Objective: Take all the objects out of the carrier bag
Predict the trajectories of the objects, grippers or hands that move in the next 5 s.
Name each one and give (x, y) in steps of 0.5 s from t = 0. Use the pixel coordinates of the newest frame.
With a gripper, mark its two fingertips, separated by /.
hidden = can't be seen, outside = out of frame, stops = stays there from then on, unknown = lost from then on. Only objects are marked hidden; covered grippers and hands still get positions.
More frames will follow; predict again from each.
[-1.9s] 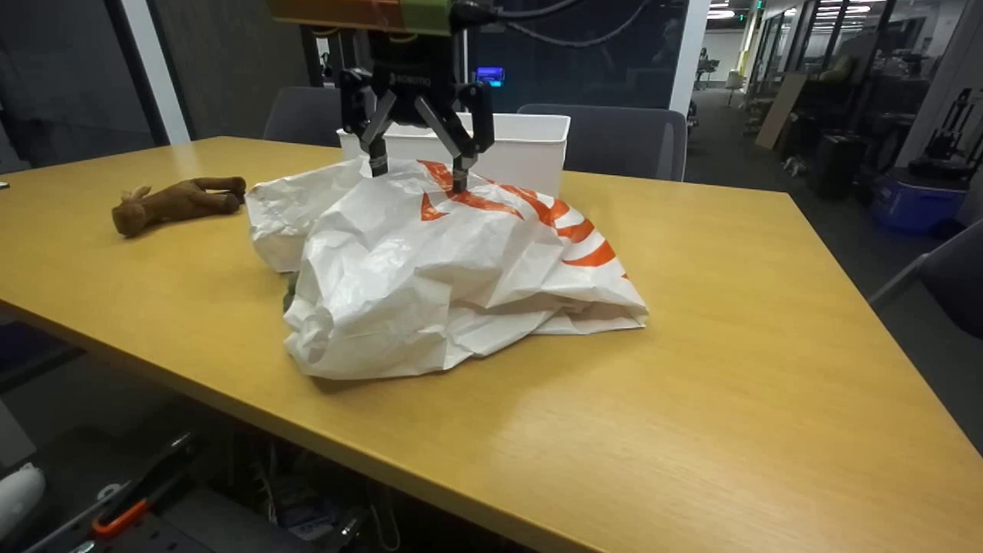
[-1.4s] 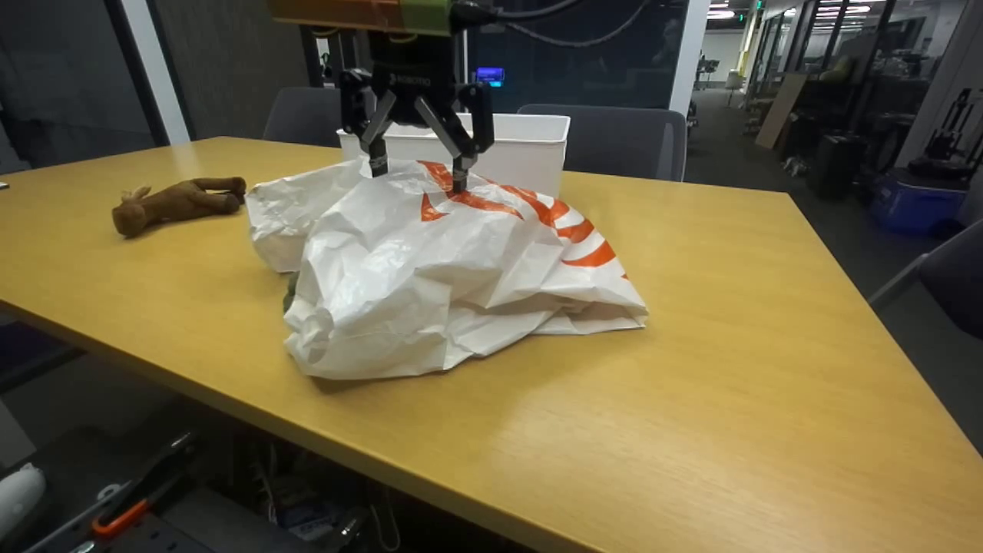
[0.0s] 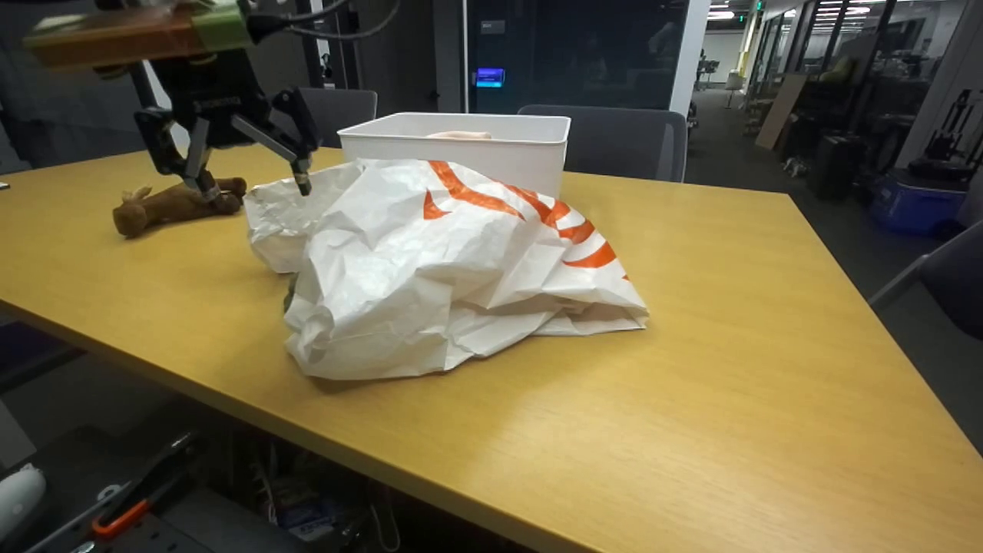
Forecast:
plush radish with green leaves: (338, 292) (338, 292) (344, 289) hidden (318, 266) (265, 245) (177, 209) (157, 186) (194, 196) (198, 222) (198, 226)
gripper: (306, 194)/(224, 209) (397, 245)/(328, 264) (433, 266)/(371, 285) (422, 276)/(397, 284) (398, 257)/(385, 260) (284, 226)/(266, 224) (202, 189)/(183, 189) (181, 150)/(168, 155) (230, 166)/(213, 176) (258, 159)/(204, 177) (291, 176)/(210, 181)

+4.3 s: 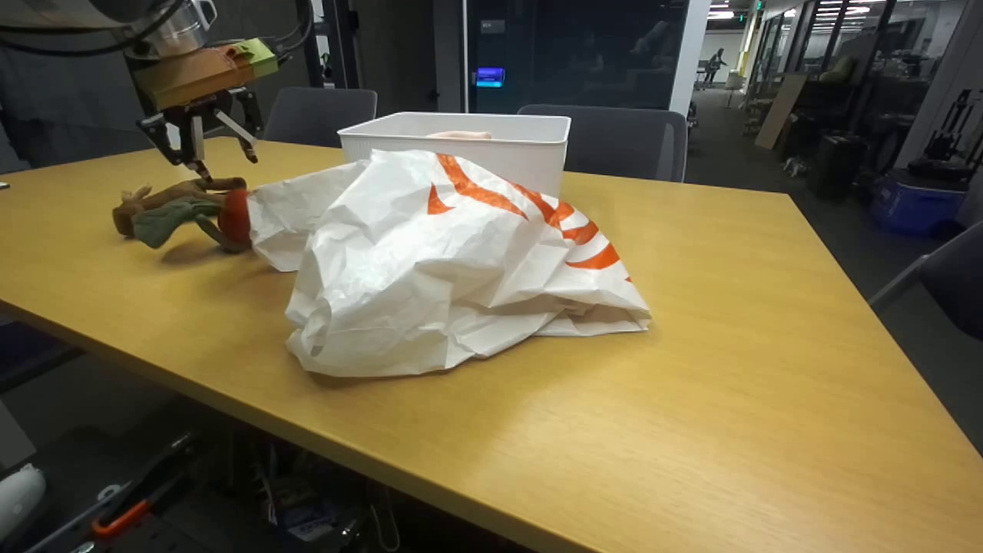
gripper: (250, 161)/(210, 179) (286, 165)/(213, 176) (298, 222)/(211, 224) (380, 250)/(307, 252) (414, 245)/(352, 236) (423, 264)/(365, 258) (418, 265)/(377, 265) (412, 257)/(405, 259) (422, 246)/(418, 248) (437, 247)/(400, 261) (453, 246)/(395, 265)

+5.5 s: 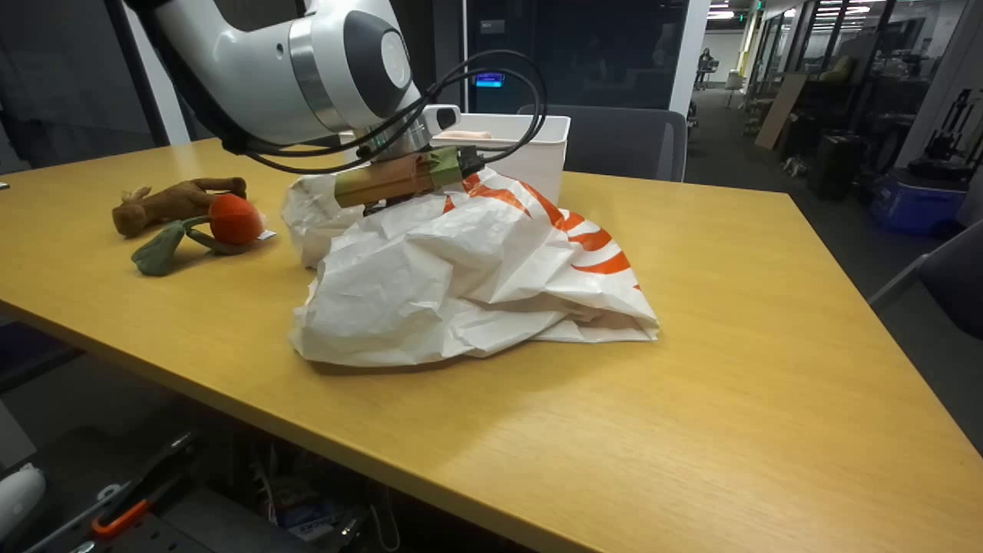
white and orange carrier bag: (456, 272) (465, 272) (479, 272) (478, 274) (477, 276) (476, 276) (475, 275) (465, 269) (465, 263) (445, 273) (439, 280)
gripper: (465, 255)/(408, 268) (461, 263)/(425, 268) (458, 260)/(446, 264) (471, 245)/(425, 262) (469, 253)/(416, 270) (453, 258)/(434, 264) (445, 258)/(437, 260) (413, 249)/(404, 250) (426, 217)/(416, 221) (348, 207)/(335, 208) (266, 186)/(254, 185)

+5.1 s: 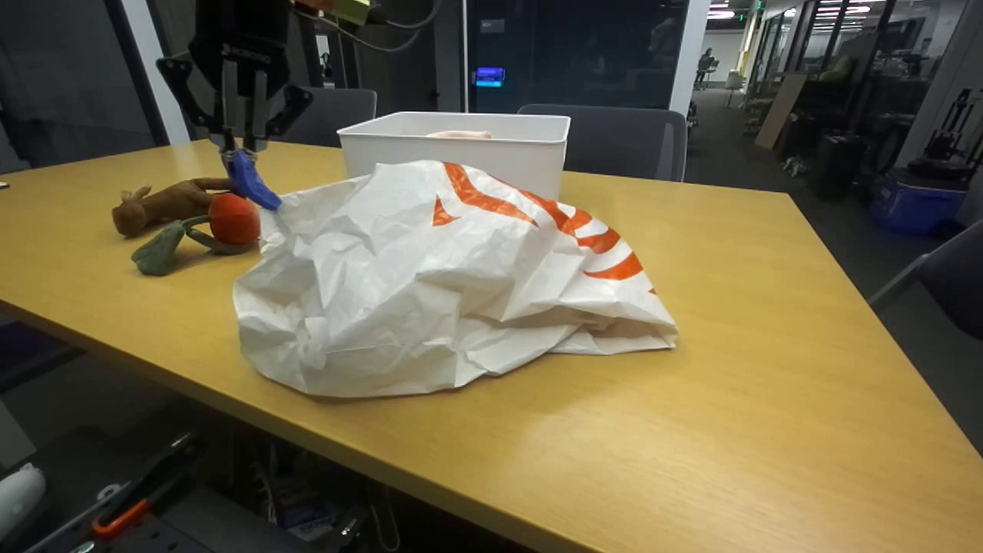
white and orange carrier bag: (439, 281) (439, 281) (439, 281) (439, 281) (439, 281) (450, 280) (468, 279) (472, 283) (480, 285) (475, 283) (466, 279)
blue sponge: (252, 181) (227, 158) (248, 205) (283, 246) stops
gripper: (247, 175)/(235, 174) (218, 144)/(209, 145) (244, 158)/(204, 166) (318, 174)/(243, 182) (338, 214)/(250, 210) (431, 237)/(358, 248) (493, 245)/(425, 269) (504, 266)/(439, 285) (524, 285)/(475, 295) (491, 281)/(452, 284) (426, 254)/(380, 248)

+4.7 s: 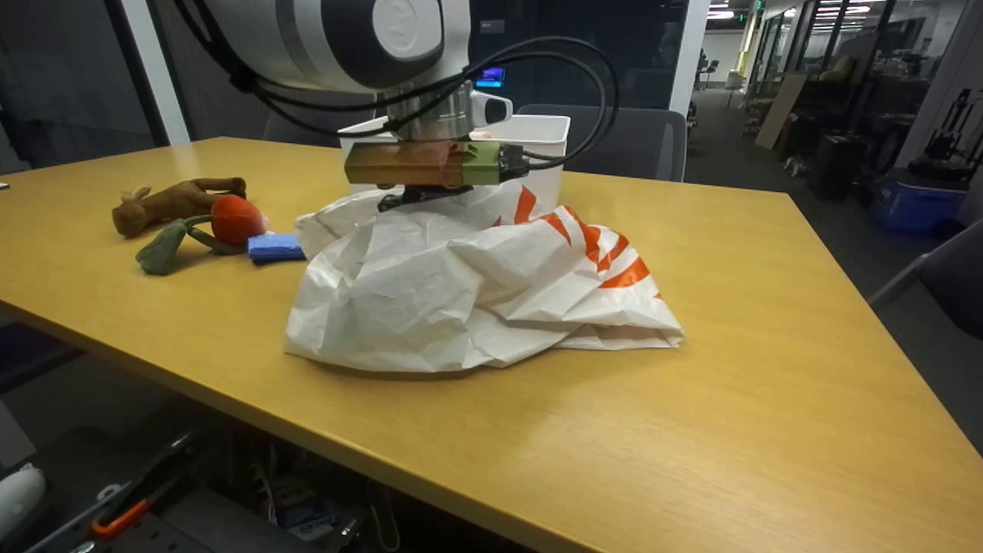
yellow tub with orange lid: hidden hidden (245, 155) (181, 131) hidden hidden hidden hidden hidden hidden (304, 217)
gripper: (469, 278)/(428, 277) (394, 234)/(344, 225) (258, 158)/(198, 153) (240, 136)/(198, 149) (305, 177)/(260, 197) (345, 184)/(285, 201) (337, 169)/(266, 170) (339, 206)/(265, 200) (410, 257)/(343, 250) (453, 284)/(390, 278) (503, 293)/(443, 293)

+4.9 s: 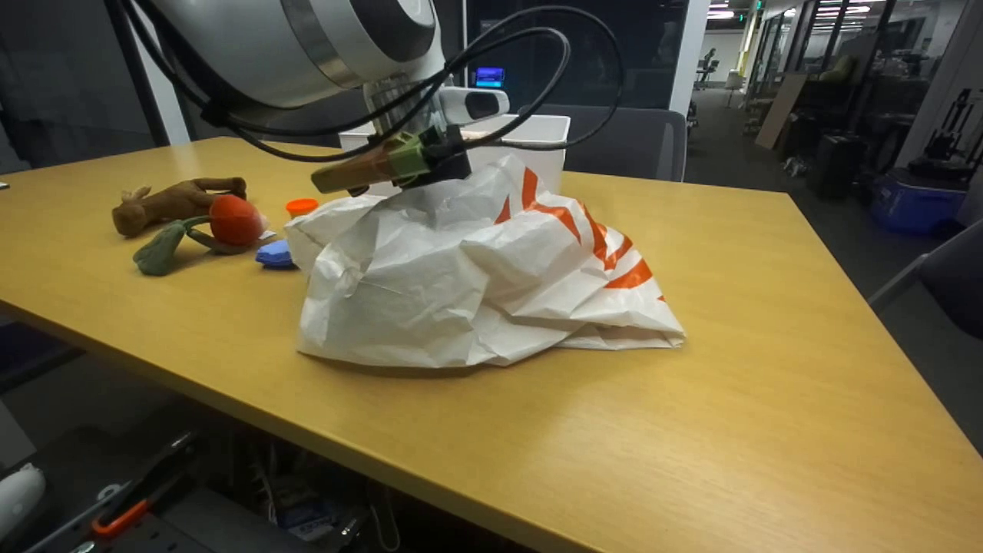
white and orange carrier bag: (475, 273) (487, 276) (504, 281) (509, 275) (510, 265) (509, 259) (510, 264) (514, 275) (525, 284) (524, 282) (513, 270)
gripper: (502, 291)/(442, 292) (530, 304)/(475, 296) (560, 320)/(512, 305) (549, 310)/(529, 304) (518, 265)/(517, 265) (491, 244)/(474, 241) (520, 270)/(468, 261) (558, 291)/(499, 276) (577, 319)/(531, 301) (561, 304)/(543, 299) (544, 281)/(526, 278)

